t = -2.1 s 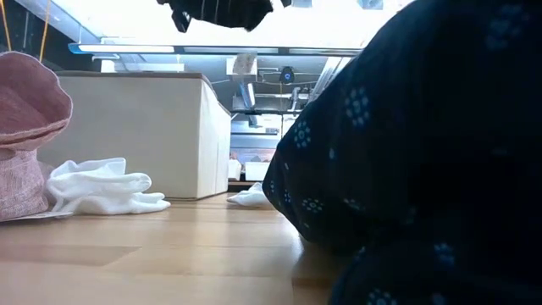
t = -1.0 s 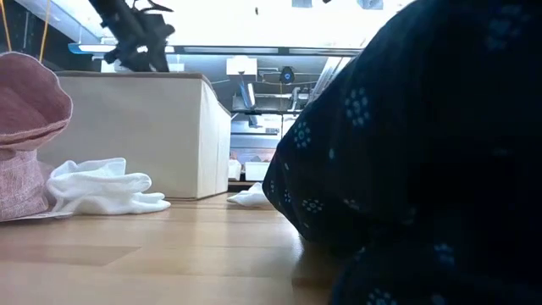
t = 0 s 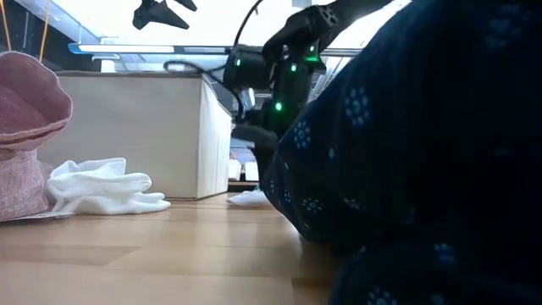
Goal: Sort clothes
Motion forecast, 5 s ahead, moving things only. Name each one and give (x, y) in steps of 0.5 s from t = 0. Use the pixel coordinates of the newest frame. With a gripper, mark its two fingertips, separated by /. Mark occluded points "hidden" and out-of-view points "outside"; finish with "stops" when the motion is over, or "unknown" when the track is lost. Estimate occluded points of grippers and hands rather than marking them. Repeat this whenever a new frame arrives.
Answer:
white sock: (257, 198) (266, 180) (347, 44) hidden hidden hidden hidden hidden hidden hidden hidden
robot's left gripper: (189, 28)/(196, 12) (190, 27)/(196, 11) (201, 7)/outside (202, 3)/outside (209, 7)/outside (263, 60)/(274, 49) (275, 145)/(287, 143) (275, 184)/(282, 185) (265, 187)/(265, 187) (288, 148)/(289, 148) (267, 180)/(280, 181)
robot's right gripper: (266, 206)/(275, 204) (280, 162)/(280, 162) (363, 24)/(363, 24) (401, 47)/(402, 47) (403, 57)/(412, 55) (397, 38)/(403, 39) (400, 11)/(405, 15) stops

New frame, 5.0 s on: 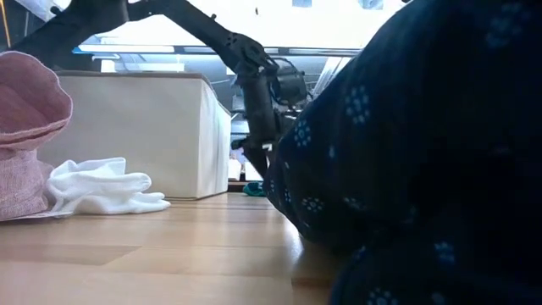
green sock: (263, 189) (265, 191) (244, 109) (222, 28) (179, 42) (213, 51) (296, 11) hidden hidden hidden hidden
robot's left gripper: (267, 180)/(280, 181) (273, 197)/(273, 197) (281, 79)/(281, 79) outside (171, 13)/(171, 13) (200, 40)/(200, 40) outside outside (245, 16)/(250, 6) (212, 32)/(217, 22) (156, 77)/(153, 62)
robot's right gripper: (400, 7)/(405, 12) (400, 7)/(405, 12) (399, 7)/(405, 11) (390, 2)/(398, 3) (388, 0)/(396, 3) outside/(393, 2) outside outside (398, 40)/(399, 40) (408, 86)/(420, 83) (368, 84)/(378, 86)

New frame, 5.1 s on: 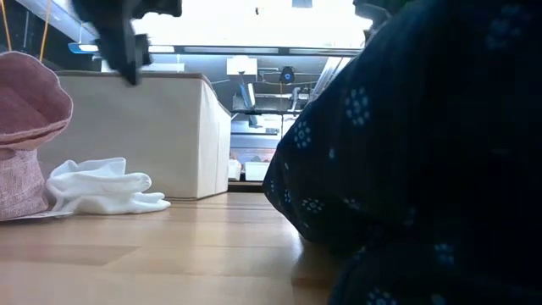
long white sock: (103, 189) (104, 191) (162, 140) (220, 89) (260, 58) (269, 59) (260, 59) (287, 40) (323, 17) (396, 5) hidden
robot's left gripper: (134, 88)/(126, 71) (81, 183)/(77, 176) (200, 88)/(200, 88) outside outside outside outside outside stops
robot's right gripper: (364, 81)/(373, 84) (359, 75)/(367, 80) (324, 6)/(325, 26) outside/(303, 12) outside/(297, 14) outside/(287, 10) outside/(269, 4) outside outside (402, 3)/(402, 3) (416, 54)/(426, 55)

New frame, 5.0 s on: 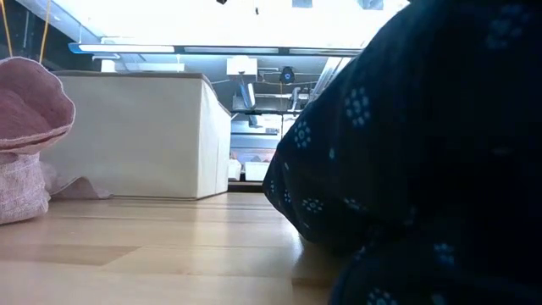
pink button shirt: (32, 143) (32, 143) (32, 143) (32, 143) (32, 143) (34, 142) (53, 138) (105, 144) (157, 149) (188, 154) (188, 159)
robot's left gripper: outside outside (248, 5)/outside (134, 39)/(135, 31) (22, 34)/(23, 27) outside outside (121, 166)/(121, 166) (217, 104)/(217, 104) (167, 100)/(169, 70) (147, 10)/outside
robot's right gripper: (416, 54)/(426, 55) (409, 58)/(426, 62) (347, 13)/(357, 23) (288, 15)/(299, 24) (278, 5)/(288, 14) (278, 5)/(289, 15) (276, 3)/(286, 14) outside (309, 36)/(302, 61) (241, 90)/(241, 126) (193, 26)/(207, 60)

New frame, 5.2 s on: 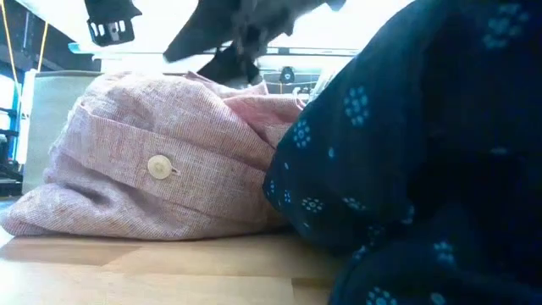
pink button shirt: (188, 161) (212, 157) (237, 153) (257, 121) (337, 79) hidden hidden hidden hidden hidden hidden
robot's left gripper: (139, 18)/outside (111, 43)/(106, 14) (115, 40)/(109, 11) (149, 1)/outside outside (188, 8)/outside (199, 8)/outside stops
robot's right gripper: (167, 73)/(185, 100) (153, 227)/(171, 223) (214, 211)/(216, 212) outside outside outside (449, 21)/(451, 21) (412, 75)/(413, 76) (402, 156)/(404, 156) (397, 188)/(401, 189) (399, 150)/(411, 150)

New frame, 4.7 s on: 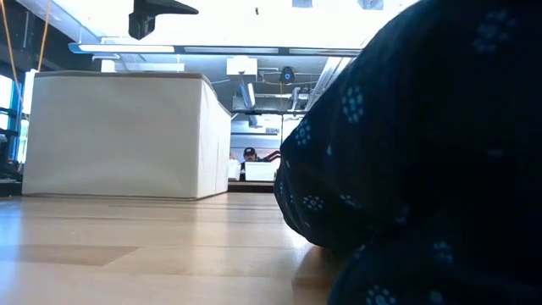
navy floral garment: (429, 160) (429, 160) (429, 160) (429, 160) (429, 160) (429, 160) (429, 160) (429, 160) (429, 160) (427, 156) (401, 149)
robot's left gripper: (199, 13)/outside (199, 13)/outside (198, 9)/outside (196, 6)/outside (192, 15)/outside (192, 14)/outside outside outside outside outside (185, 9)/outside
robot's right gripper: (397, 187)/(407, 189) (401, 118)/(413, 119) (378, 92)/(387, 105) (410, 188)/(422, 191) (404, 195)/(414, 197) (394, 104)/(406, 110) (365, 6)/(375, 25) outside outside/(501, 96) (536, 163)/(466, 189) outside/(467, 284)

